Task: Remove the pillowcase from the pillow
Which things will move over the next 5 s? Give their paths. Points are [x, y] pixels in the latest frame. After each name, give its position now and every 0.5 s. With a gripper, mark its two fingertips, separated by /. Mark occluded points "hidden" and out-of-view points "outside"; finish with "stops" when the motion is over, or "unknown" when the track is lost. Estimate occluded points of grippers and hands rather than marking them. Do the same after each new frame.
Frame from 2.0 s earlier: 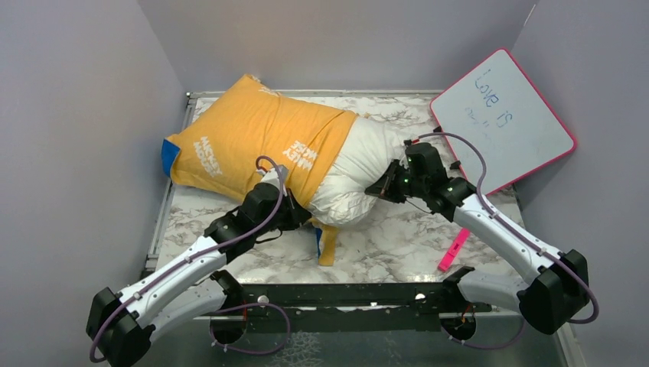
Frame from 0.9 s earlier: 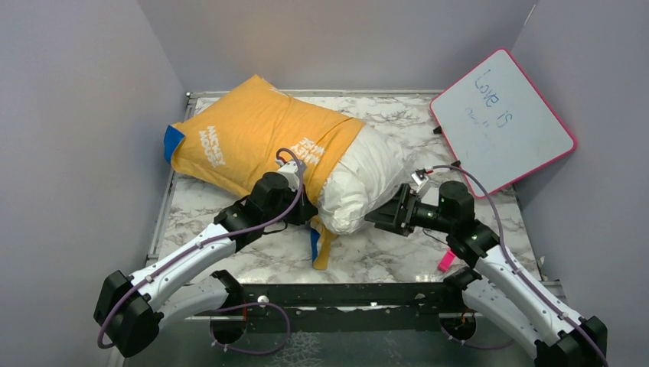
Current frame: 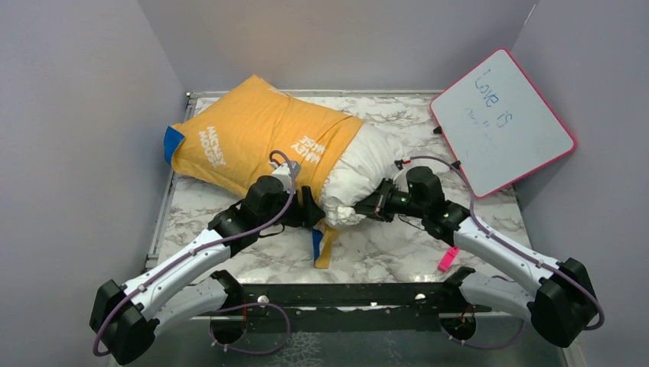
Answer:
white pillow: [291, 151] [292, 151] [294, 151] [298, 153] [304, 155] [305, 156] [301, 153] [303, 151] [306, 151] [307, 161] [302, 164]
orange pillowcase: [261, 143] [262, 144] [265, 146] [271, 150] [279, 155] [280, 156] [275, 151] [273, 146] stops
robot's left gripper: [306, 210]/[324, 212] [310, 228]/[325, 228] [306, 210]/[306, 210] [279, 196]/[279, 196] [272, 187]/[272, 187] [316, 201]/[334, 205] [338, 230]/[356, 232] [346, 207]/[349, 207] [297, 196]/[297, 196] [297, 207]/[298, 207] [274, 207]/[292, 204]
robot's right gripper: [352, 208]/[352, 208] [350, 203]/[350, 203] [363, 198]/[363, 198] [376, 201]/[376, 201] [392, 194]/[392, 194] [382, 197]/[382, 197] [376, 192]/[376, 192] [375, 188]/[375, 188] [389, 197]/[389, 197] [392, 206]/[405, 211] [355, 178]/[374, 179]

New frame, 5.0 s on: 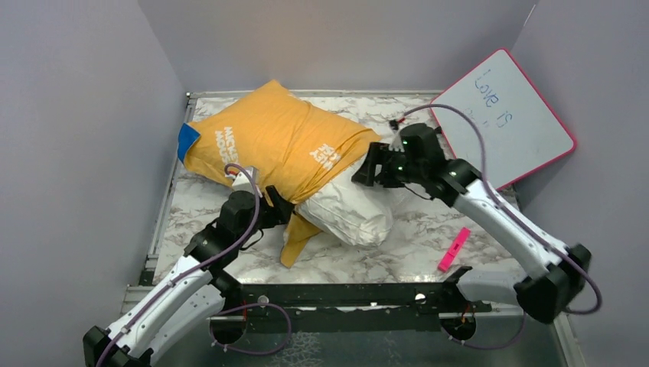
white pillow: [302, 164] [299, 175] [298, 180] [299, 180] [300, 180] [300, 185] [300, 192] [298, 193] [297, 204] [296, 220] [298, 221]
orange pillowcase: [272, 146] [272, 158] [271, 163] [269, 162] [267, 161] [259, 167] [246, 177] [241, 174] [241, 177] [242, 182] [246, 182]
robot's left gripper: [274, 206]/[292, 204] [304, 168]/[326, 175] [321, 171]/[321, 171] [295, 157]/[295, 157] [324, 137]/[344, 149] [323, 141]/[323, 141] [297, 139]/[297, 139] [301, 156]/[301, 156] [288, 174]/[288, 174] [295, 133]/[322, 146] [325, 162]/[335, 170]
robot's right gripper: [354, 178]/[373, 180] [357, 225]/[358, 226] [358, 221]/[358, 222] [358, 220]/[358, 221] [358, 221]/[359, 221] [360, 219]/[361, 219] [360, 212]/[361, 213] [358, 140]/[385, 140] [339, 182]/[342, 181] [345, 187]/[345, 187] [352, 189]/[352, 189]

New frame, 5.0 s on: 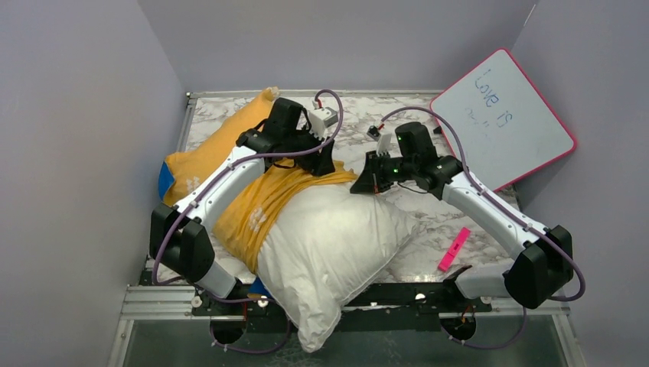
white pillow: [298, 221] [296, 220] [295, 219] [297, 216] [301, 210] [303, 202] [306, 197] [309, 196] [315, 189] [315, 178] [313, 173]
robot's left gripper: [324, 162]/[335, 170] [314, 159]/[314, 159] [312, 149]/[328, 160] [330, 167]/[337, 174] [290, 138]/[290, 138] [257, 122]/[281, 122] [260, 151]/[284, 152] [281, 173]/[301, 177] [286, 194]/[303, 196] [268, 178]/[268, 178] [255, 186]/[280, 183]
robot's right gripper: [352, 189]/[352, 189] [354, 192]/[368, 188] [357, 210]/[357, 210] [360, 206]/[360, 206] [368, 193]/[368, 193] [382, 161]/[382, 161] [371, 143]/[393, 136] [336, 222]/[353, 206] [340, 205]/[340, 205] [357, 175]/[357, 175] [350, 179]/[350, 179]

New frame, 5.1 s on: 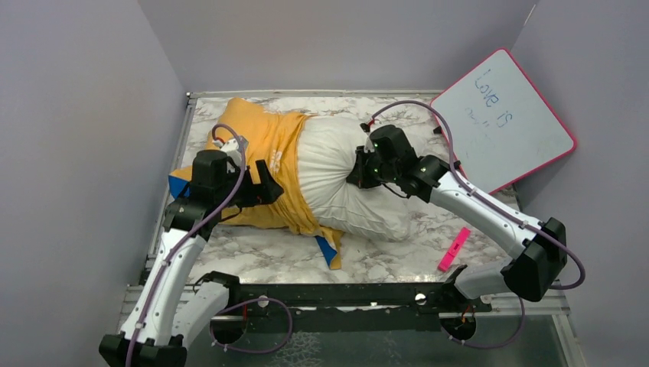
white pillow: [312, 172] [309, 172] [305, 170] [302, 168] [303, 169] [309, 165] [326, 169] [332, 175] [332, 178] [334, 187] [336, 196]
orange pillowcase: [251, 172] [247, 168] [244, 161] [241, 155] [240, 154] [245, 154] [252, 165] [257, 179] [253, 185] stops
robot's left gripper: [258, 192]/[283, 189] [283, 231]/[297, 220] [300, 207]/[300, 207] [276, 199]/[276, 199] [281, 193]/[281, 193] [281, 189]/[281, 189] [253, 182]/[272, 179] [280, 166]/[306, 168] [257, 166]/[257, 166] [259, 182]/[259, 182] [251, 186]/[268, 182]
robot's right gripper: [349, 179]/[349, 179] [341, 183]/[341, 183] [346, 175]/[346, 175] [352, 171]/[353, 171] [325, 202]/[335, 181] [331, 180]/[331, 180] [351, 183]/[351, 183] [354, 204]/[354, 204] [356, 210]/[356, 210] [328, 166]/[353, 148] [321, 169]/[329, 164]

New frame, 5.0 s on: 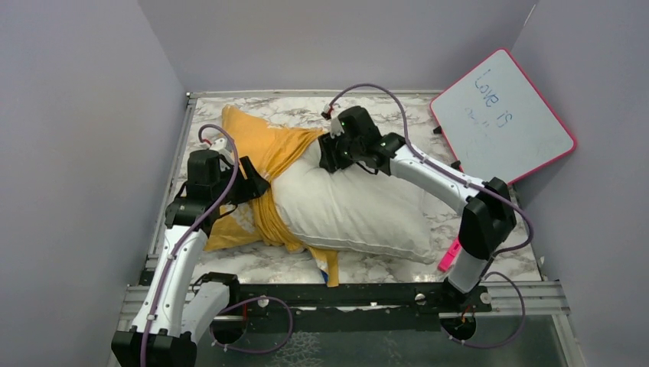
white pillow: [337, 195] [329, 215] [330, 221] [332, 222] [329, 238] [328, 225] [327, 207] [327, 189] [330, 202] stops
orange pillowcase: [258, 186] [249, 198] [249, 204] [242, 209] [246, 213] [245, 206] [243, 196] [241, 186] [247, 182] [251, 179] [248, 184]
robot's left gripper: [251, 187]/[267, 183] [275, 156]/[296, 155] [291, 166]/[291, 166] [282, 175]/[282, 175] [283, 165]/[300, 169] [308, 173]/[308, 173] [264, 138]/[264, 138] [236, 132]/[262, 131] [285, 110]/[309, 119] [321, 126]/[328, 129] [265, 118]/[265, 118]
robot's right gripper: [320, 167]/[331, 161] [323, 194]/[326, 191] [331, 191]/[341, 184] [326, 165]/[347, 152] [336, 192]/[336, 192] [343, 188]/[343, 188] [354, 154]/[354, 154] [351, 142]/[351, 142] [348, 155]/[348, 155] [351, 158]/[351, 158] [355, 152]/[355, 152]

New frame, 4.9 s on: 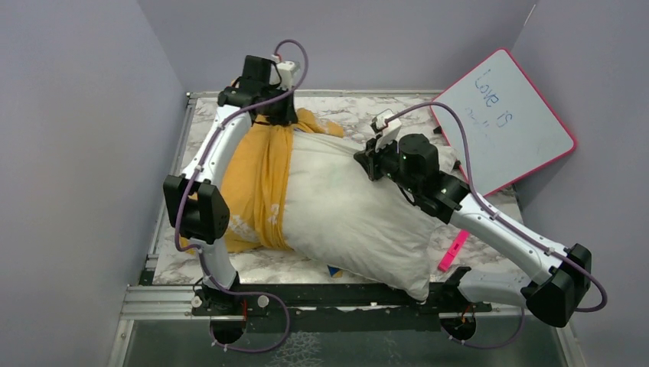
white pillow: [332, 204] [327, 196] [327, 186] [329, 175] stops
orange pillowcase: [249, 182] [244, 188] [241, 188] [248, 177] [244, 169] [241, 168] [240, 166] [240, 167] [240, 168] [242, 165] [241, 162]
robot's left gripper: [294, 119]/[294, 119] [233, 114]/[253, 110] [223, 114]/[252, 111] [238, 188]/[263, 182] [255, 202]/[276, 197] [279, 204]/[293, 201] [267, 194]/[267, 194] [269, 195]/[269, 195] [273, 193]/[273, 193] [255, 186]/[282, 182] [265, 206]/[286, 195]
robot's right gripper: [358, 153]/[358, 153] [347, 146]/[352, 144] [325, 204]/[333, 178] [327, 193]/[329, 190] [314, 186]/[314, 186] [312, 189]/[312, 189] [328, 183]/[328, 183] [321, 200]/[332, 188] [305, 201]/[315, 181] [310, 178]/[310, 178] [307, 179]/[307, 179]

